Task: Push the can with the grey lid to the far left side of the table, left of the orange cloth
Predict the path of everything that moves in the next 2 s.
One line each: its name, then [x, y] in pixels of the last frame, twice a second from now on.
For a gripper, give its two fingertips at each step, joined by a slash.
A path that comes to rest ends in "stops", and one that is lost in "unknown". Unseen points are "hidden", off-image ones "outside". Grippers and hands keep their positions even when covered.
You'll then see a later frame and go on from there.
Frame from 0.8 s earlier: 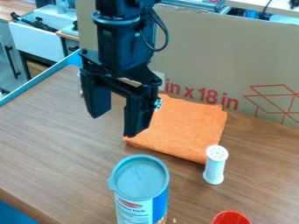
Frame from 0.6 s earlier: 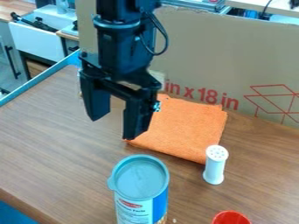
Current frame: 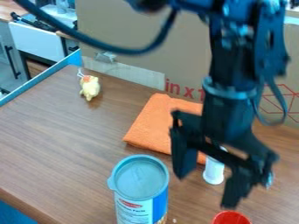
can with grey lid: [140, 195] [140, 195] [112, 178] [74, 153] [41, 129]
black robot gripper: [184, 176]/[230, 207] [184, 216]/[228, 221] [138, 200]/[176, 212] [88, 173]/[122, 187] [54, 149]/[85, 157]

